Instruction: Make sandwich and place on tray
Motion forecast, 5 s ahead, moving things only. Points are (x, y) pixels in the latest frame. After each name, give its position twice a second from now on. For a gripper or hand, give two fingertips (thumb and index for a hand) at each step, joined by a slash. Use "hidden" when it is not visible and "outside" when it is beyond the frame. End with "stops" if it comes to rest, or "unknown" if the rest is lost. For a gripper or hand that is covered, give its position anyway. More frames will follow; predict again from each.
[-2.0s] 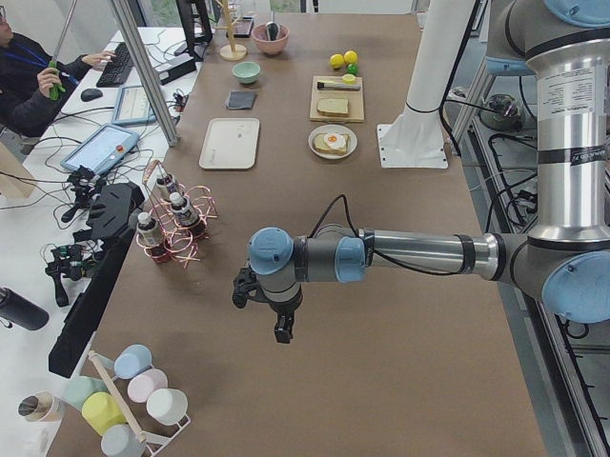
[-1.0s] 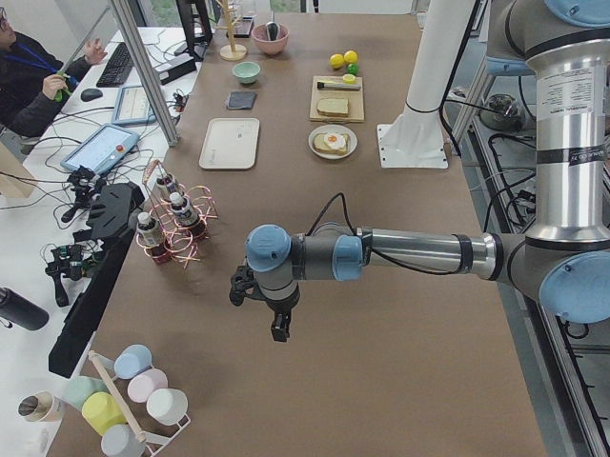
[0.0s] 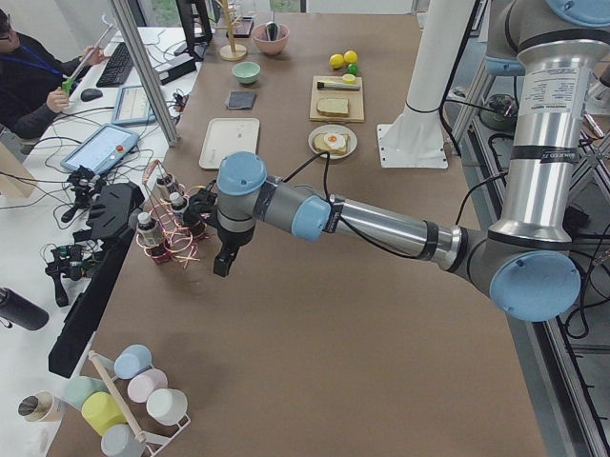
green-handled reacher tool: (88, 57) (91, 58) (95, 58) (97, 60) stops
hand on the right: (100, 57)/(103, 49) (102, 59)/(105, 51) (104, 61)/(108, 53) (104, 62)/(109, 55) (105, 63)/(111, 57) (106, 63)/(113, 59) (107, 64)/(115, 61) outside outside outside outside
robot's left gripper: (225, 272)/(241, 243) (235, 236)/(250, 212) (259, 199)/(269, 177) (276, 171)/(283, 151) (279, 165)/(286, 146) stops
robot's right gripper: outside (292, 20)/(290, 13) (295, 54)/(296, 47) (307, 74)/(311, 67) (321, 89)/(325, 83) (327, 95)/(329, 90) (330, 99)/(331, 95) (331, 101)/(332, 97) (331, 101)/(332, 99) (331, 97)/(331, 97) (326, 94)/(326, 93)

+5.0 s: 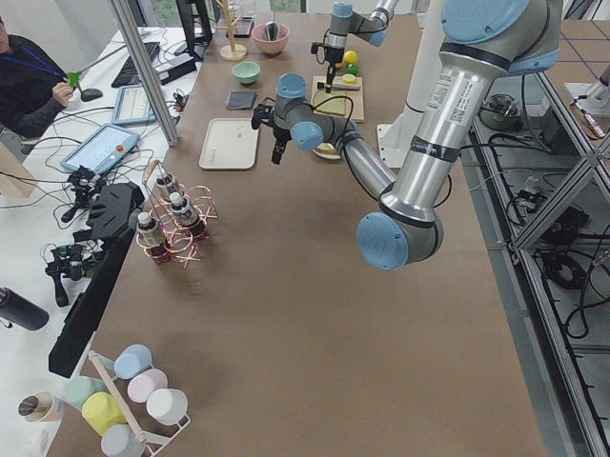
plain bread slice: (330, 103) (331, 114) (332, 126) (333, 134) (333, 136) (333, 139) (333, 140) (333, 140) (333, 140) hidden hidden
robot's left gripper: (277, 163)/(285, 144) (277, 163)/(285, 144) (278, 164)/(285, 144) (278, 164)/(285, 145) (278, 165)/(285, 145) (278, 164)/(285, 144) (291, 162)/(296, 142) (306, 154)/(310, 134) (323, 152)/(327, 134) (327, 162)/(331, 145) (326, 165)/(329, 154)
robot's right gripper: (327, 93)/(327, 93) (327, 108)/(327, 107) (334, 123)/(334, 123) (334, 127)/(334, 127) (331, 128)/(331, 128) (316, 116)/(318, 112) (292, 86)/(295, 79) (281, 46)/(280, 35) (291, 11)/(288, 2) outside outside

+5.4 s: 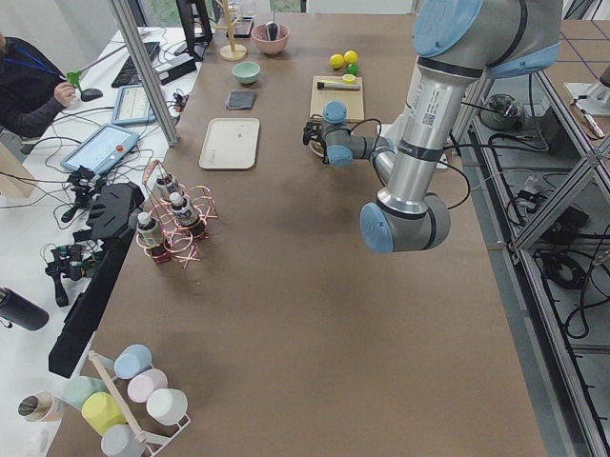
plain bread slice: hidden hidden hidden (272, 122) (258, 124) (241, 126) (231, 129) stops
white round plate: (333, 142) (333, 141) hidden hidden hidden hidden (230, 132) stops
robot's left gripper: (328, 163)/(330, 154) (330, 159)/(330, 158) (310, 152)/(310, 151) (268, 147)/(268, 146) (233, 141)/(233, 141) (223, 143)/(223, 143) (225, 145)/(226, 141) (219, 148)/(224, 131) (240, 154)/(245, 135) (262, 184)/(270, 163) (243, 266)/(261, 242)

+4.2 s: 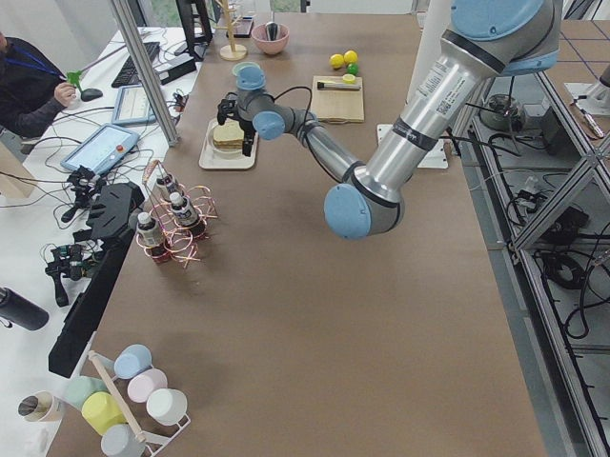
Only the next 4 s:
robot's left gripper: (256, 161)/(261, 141) (254, 220)/(267, 198) (244, 298)/(264, 271) (278, 340)/(294, 308) (283, 348)/(298, 315) (285, 357)/(299, 324) (281, 358)/(295, 325) (278, 359)/(292, 325) (276, 362)/(289, 328)

